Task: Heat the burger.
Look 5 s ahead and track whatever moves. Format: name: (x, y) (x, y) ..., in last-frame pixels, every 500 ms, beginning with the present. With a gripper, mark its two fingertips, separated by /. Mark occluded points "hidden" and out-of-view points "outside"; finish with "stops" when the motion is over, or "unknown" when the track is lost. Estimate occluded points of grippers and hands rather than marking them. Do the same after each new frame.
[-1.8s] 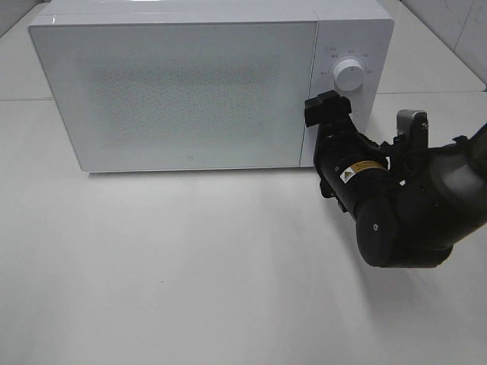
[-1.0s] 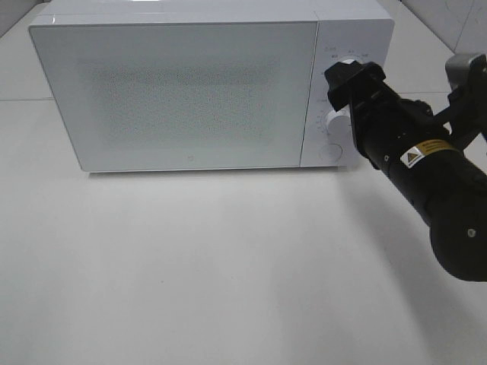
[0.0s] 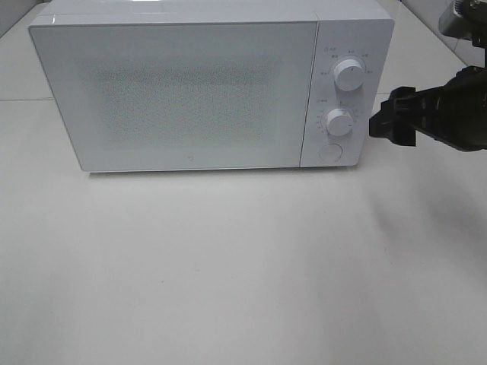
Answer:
black robot gripper: (376, 122)/(374, 132) outside outside outside outside outside outside outside (462, 113)/(463, 118) (423, 144)/(424, 149) (364, 158)/(365, 163)

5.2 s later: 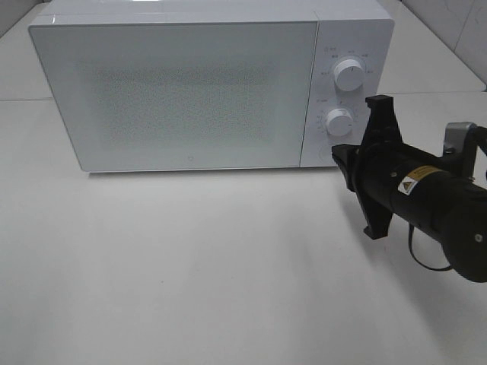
white microwave door: (181, 96) (181, 96) (181, 96) (181, 96) (181, 96) (181, 96) (181, 96) (181, 96) (180, 101) (168, 126) (128, 157)
black robot gripper: (334, 150)/(335, 155) (341, 153)/(342, 158) (351, 154)/(351, 159) (347, 155)/(348, 160) (335, 157)/(336, 163) (339, 156)/(340, 162) (335, 148)/(336, 154) (331, 150)/(332, 155) stops

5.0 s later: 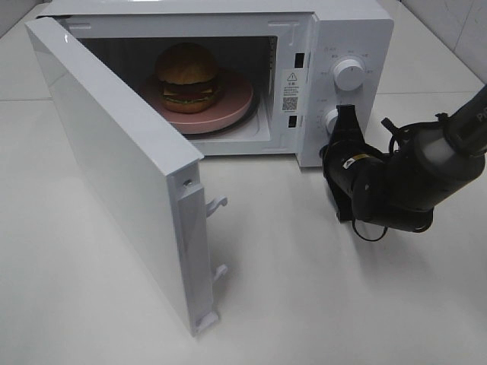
white microwave door: (128, 157) (115, 163) stops
black robot gripper: (328, 148)/(329, 153) (331, 149)/(332, 154) (337, 149)/(339, 154) (327, 143)/(338, 168) (340, 144)/(349, 179) (372, 154)/(367, 184) (389, 142)/(391, 178) (373, 144)/(370, 199) (359, 141)/(357, 214) (327, 126)/(324, 196) (272, 110)/(269, 174)

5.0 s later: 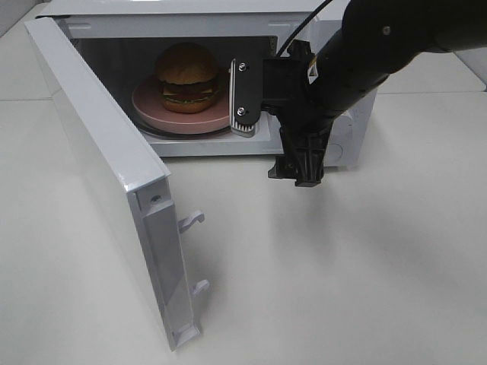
pink plate: (193, 100) (193, 100) (193, 100) (193, 100) (193, 100) (198, 101) (207, 102) (208, 106) (207, 113) (205, 119) (203, 120)
burger: (188, 78) (188, 78) (188, 78) (188, 78) (188, 78) (193, 78) (200, 79) (199, 83) (195, 92) (192, 99) (190, 98)
black robot gripper: (272, 110)/(269, 174) (230, 114)/(227, 176) (214, 106)/(209, 162) (197, 99)/(191, 148) (191, 106)/(184, 155) (190, 118)/(185, 138) (191, 122)/(189, 132) (197, 127)/(195, 137) (211, 136)/(210, 147) (222, 143)/(221, 155) (228, 119)/(229, 131)

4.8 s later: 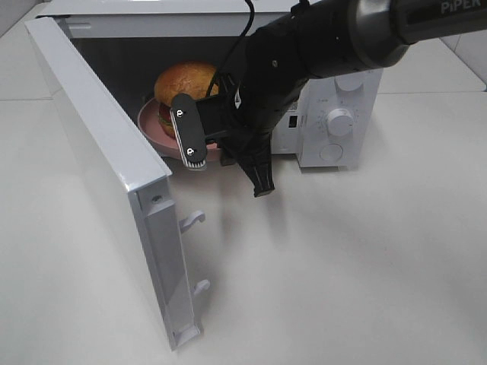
pink plate: (203, 122) (202, 116) (215, 114) (245, 139) (277, 146) (349, 176) hidden hidden hidden hidden hidden
burger: (190, 101) (189, 94) (199, 97) (228, 120) (263, 120) (335, 143) hidden hidden hidden hidden hidden
black robot gripper: (226, 146)/(225, 158) (232, 79)/(234, 91) (253, 81)/(255, 93) (281, 109)/(282, 120) (323, 113)/(324, 125) (406, 140)/(405, 153) outside outside outside outside (485, 247)/(485, 262)

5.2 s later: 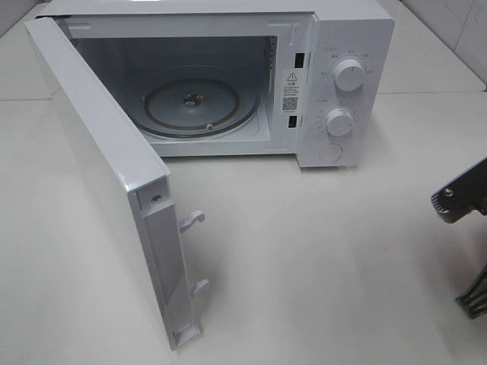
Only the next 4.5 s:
black robot gripper: (485, 247)/(485, 262) (485, 240)/(485, 270) (485, 236)/(484, 287) (447, 214)/(450, 264) outside outside outside outside outside outside

